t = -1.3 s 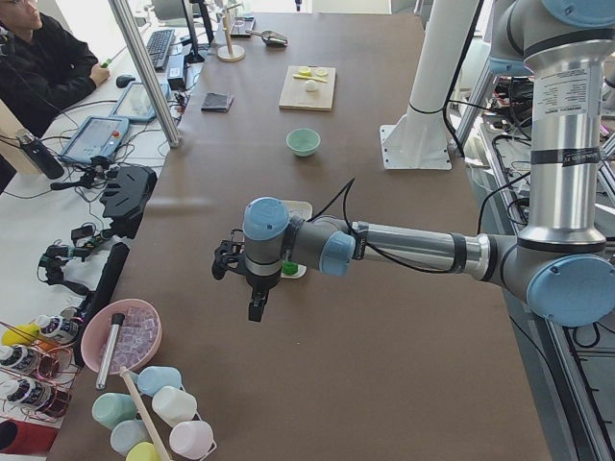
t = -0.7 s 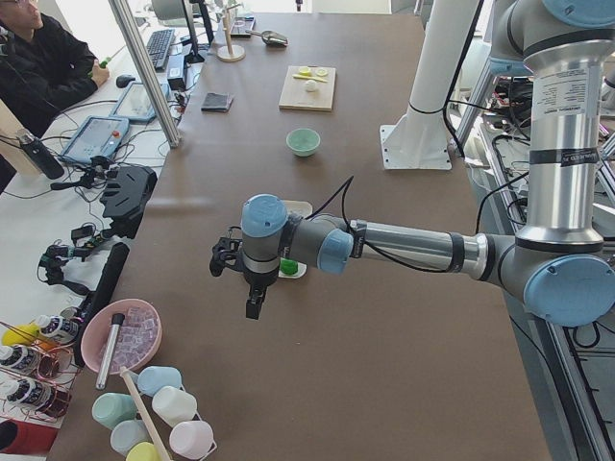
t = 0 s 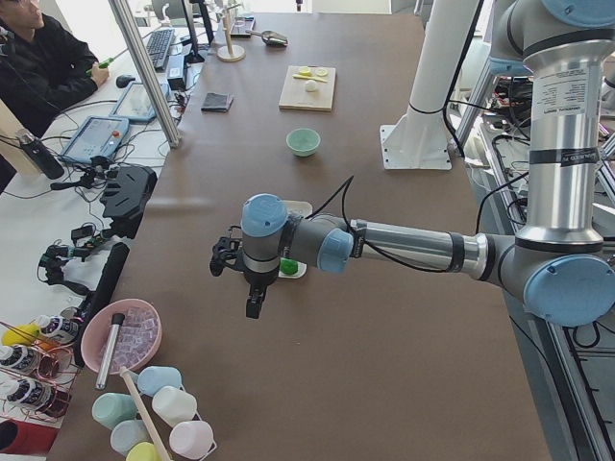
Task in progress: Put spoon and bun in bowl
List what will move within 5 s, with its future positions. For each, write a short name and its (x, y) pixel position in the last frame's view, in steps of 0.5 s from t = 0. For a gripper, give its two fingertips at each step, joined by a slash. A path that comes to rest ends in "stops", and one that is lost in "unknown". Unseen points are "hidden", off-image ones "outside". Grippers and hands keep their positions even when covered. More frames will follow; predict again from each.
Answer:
robot's left gripper: (256, 313)/(265, 282) (255, 313)/(264, 282) (254, 310)/(263, 279) (237, 281)/(251, 253) (234, 246)/(247, 220) (242, 228)/(249, 206) (255, 220)/(259, 200) (261, 228)/(264, 208) (264, 235)/(268, 216) (266, 235)/(268, 220) (267, 235)/(269, 224)
robot's right gripper: (299, 11)/(301, 4) (299, 11)/(301, 4) (299, 11)/(301, 4) (298, 10)/(299, 3) (296, 10)/(296, 3) (295, 12)/(295, 5) (293, 17)/(291, 11) (292, 26)/(289, 20) (292, 30)/(288, 24) stops

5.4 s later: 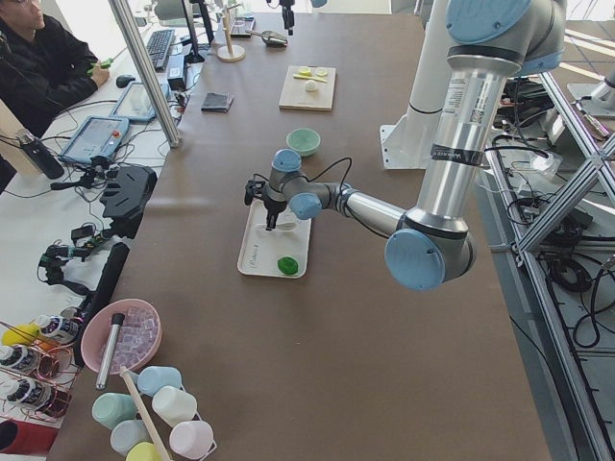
white spoon: (277, 226) (275, 195) (273, 164) (271, 133) (274, 129) (278, 129) (286, 133) (295, 136) (298, 140) (296, 143) hidden
white bun: (311, 85) (311, 85) (311, 85) (311, 85) (311, 85) (310, 84) (306, 79) (302, 74) (300, 71) hidden hidden
robot's left gripper: (268, 230)/(269, 225) (263, 215)/(264, 212) (255, 162)/(255, 159) (263, 137)/(263, 134) (267, 133)/(267, 130) (270, 132)/(270, 129) (284, 133)/(284, 129) (293, 138)/(292, 135) (291, 139)/(290, 135) (279, 143)/(277, 127) (255, 167)/(260, 149)
robot's right gripper: (291, 35)/(287, 29) (289, 41)/(286, 35) (289, 57)/(287, 50) (300, 77)/(300, 68) (311, 89)/(311, 80) (310, 85)/(310, 83) (303, 75)/(304, 73) (301, 72)/(301, 71) (300, 73)/(300, 72) (300, 80)/(300, 79) (305, 98)/(305, 97)

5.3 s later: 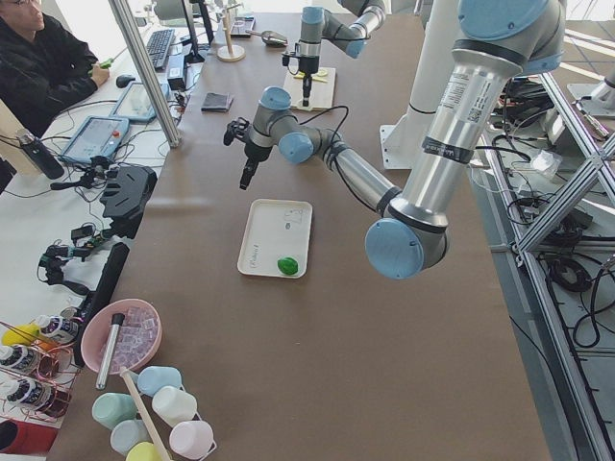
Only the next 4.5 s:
white bun: (306, 105) (304, 122) (305, 128) (305, 133) (306, 138) stops
robot's left gripper: (243, 188)/(251, 170) (236, 211)/(244, 192) (237, 221)/(243, 201) (244, 231)/(250, 209) (247, 238)/(256, 217) (251, 257)/(264, 235) (255, 282)/(267, 255) (276, 318)/(282, 286) (279, 331)/(282, 297) (278, 334)/(281, 300)
robot's right gripper: (306, 107)/(306, 106) (304, 125)/(304, 124) (306, 131)/(306, 128) (303, 126)/(305, 116) (298, 105)/(299, 96) (288, 62)/(288, 52) (290, 23)/(288, 14) (302, 11)/(301, 4) stops

